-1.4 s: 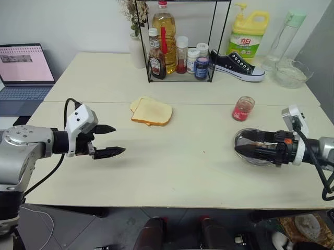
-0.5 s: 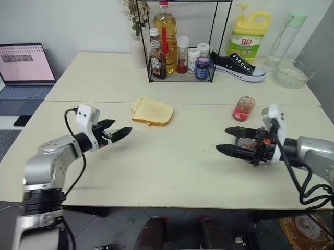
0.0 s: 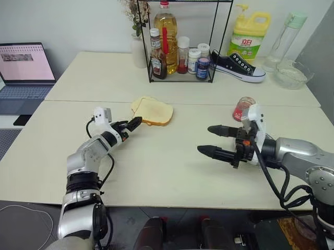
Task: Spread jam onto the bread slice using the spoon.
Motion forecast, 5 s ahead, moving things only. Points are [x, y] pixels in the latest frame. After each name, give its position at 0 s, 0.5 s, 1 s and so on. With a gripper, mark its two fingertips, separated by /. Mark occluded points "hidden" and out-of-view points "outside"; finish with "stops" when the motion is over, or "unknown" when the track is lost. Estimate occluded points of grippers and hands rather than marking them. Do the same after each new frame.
white bread slice: [152, 112] [155, 110] [158, 108] [185, 143] [183, 160] [179, 157] [178, 156] [176, 157] stops
left gripper: [128, 122]/[142, 118] [135, 116]/[144, 112] [142, 109]/[146, 106] [169, 130]/[171, 129] [168, 142]/[170, 145] [166, 137]/[168, 141] [164, 117]/[171, 134] [194, 123]/[196, 149] [202, 124]/[204, 151] stops
right gripper: [207, 129]/[197, 148] [211, 127]/[201, 146] [215, 125]/[204, 143] [233, 126]/[226, 146] [231, 135]/[225, 157] [230, 135]/[224, 157] [259, 132]/[246, 142] [284, 139]/[279, 141] [282, 132]/[285, 145] [279, 131]/[283, 142] [277, 131]/[279, 138]

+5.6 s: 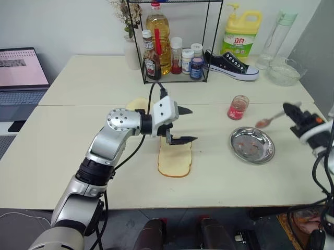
metal spoon: [276, 116] [262, 86] [246, 91] [240, 101] [240, 102] [246, 97] [253, 92] [256, 91] [240, 98] [237, 104] [239, 103]
left gripper: [193, 112]/[198, 138] [193, 106]/[201, 129] [194, 104]/[202, 128] [192, 104]/[201, 127] [192, 101]/[201, 124] [192, 100]/[201, 124] [192, 99]/[201, 123] [192, 100]/[201, 124] [192, 101]/[201, 125] stops
right gripper: [284, 104]/[284, 107] [266, 71]/[266, 76] [247, 77]/[247, 80] [238, 90]/[238, 93] [238, 90]/[238, 93] [248, 85]/[249, 89] [262, 79]/[261, 83] [263, 79]/[262, 83] [239, 86]/[239, 89] [236, 93]/[236, 97] [237, 93]/[238, 97]

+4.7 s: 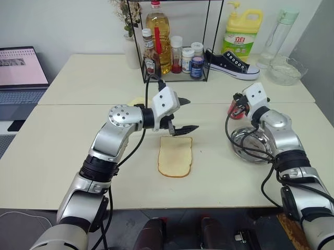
metal spoon: [237, 105] [240, 102] [244, 98] [249, 94] [254, 90] [256, 79] [201, 101] [177, 138] [174, 142] [174, 139] [178, 150]
left gripper: [190, 102]/[199, 126] [190, 101]/[199, 125] [189, 101]/[198, 125] [189, 101]/[197, 125] [189, 100]/[198, 124] [183, 100]/[192, 123] [156, 132]/[165, 155] [143, 161]/[152, 186] [142, 161]/[152, 186] [144, 154]/[154, 179] [145, 155]/[155, 179]
right gripper: [235, 95]/[235, 98] [239, 92]/[239, 96] [245, 89]/[245, 93] [255, 84]/[254, 88] [262, 78]/[262, 82] [266, 66]/[265, 69] [204, 84]/[203, 87] [172, 123]/[171, 126] [170, 128]/[169, 131] [173, 124]/[173, 126] [179, 134]/[178, 137]

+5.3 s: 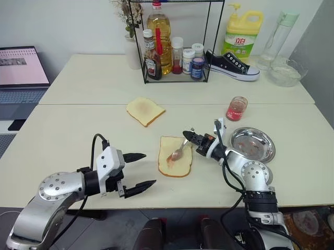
metal spoon: [182, 147] [180, 139] [179, 148] [184, 144] [175, 142] [185, 145] [201, 119] [268, 122] [276, 132] [270, 143] [267, 145]
left gripper: [147, 156]/[157, 181] [147, 154]/[157, 178] [147, 155]/[157, 180] [147, 155]/[156, 180] [148, 152]/[157, 177] [151, 148]/[159, 173] [159, 127]/[164, 152] [204, 116]/[208, 142] [221, 122]/[223, 148] [221, 123]/[222, 149] [216, 121]/[219, 147]
right gripper: [184, 131]/[183, 134] [181, 122]/[181, 125] [180, 132]/[179, 134] [185, 129]/[185, 131] [176, 126]/[176, 129] [186, 130]/[186, 132] [206, 102]/[206, 105] [278, 109]/[277, 113] [285, 122]/[284, 126] [280, 134]/[279, 137] [285, 131]/[288, 145]

